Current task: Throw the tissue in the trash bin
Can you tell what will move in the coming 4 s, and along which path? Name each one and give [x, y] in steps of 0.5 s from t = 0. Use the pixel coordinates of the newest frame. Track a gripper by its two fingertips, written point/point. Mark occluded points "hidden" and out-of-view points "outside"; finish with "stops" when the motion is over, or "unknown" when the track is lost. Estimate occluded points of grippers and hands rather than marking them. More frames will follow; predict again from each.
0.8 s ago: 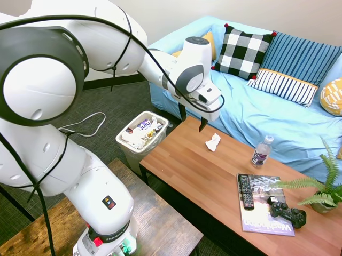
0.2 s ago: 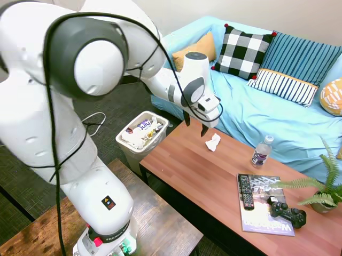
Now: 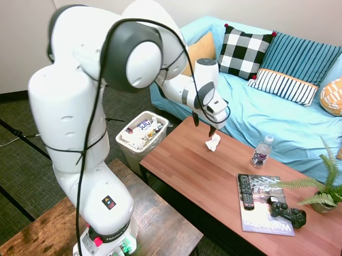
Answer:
crumpled white tissue: [213, 142] [213, 142] [213, 142] [213, 143] [213, 143] [201, 128] [189, 113] [168, 113] [147, 115]
gripper: [210, 134]/[198, 124] [220, 133]/[209, 124] [222, 139]/[212, 131] [223, 143]/[213, 135] [220, 142]/[214, 137] [218, 137]/[216, 135] [197, 110]/[196, 109] [163, 104]/[162, 104] [148, 110]/[147, 110]

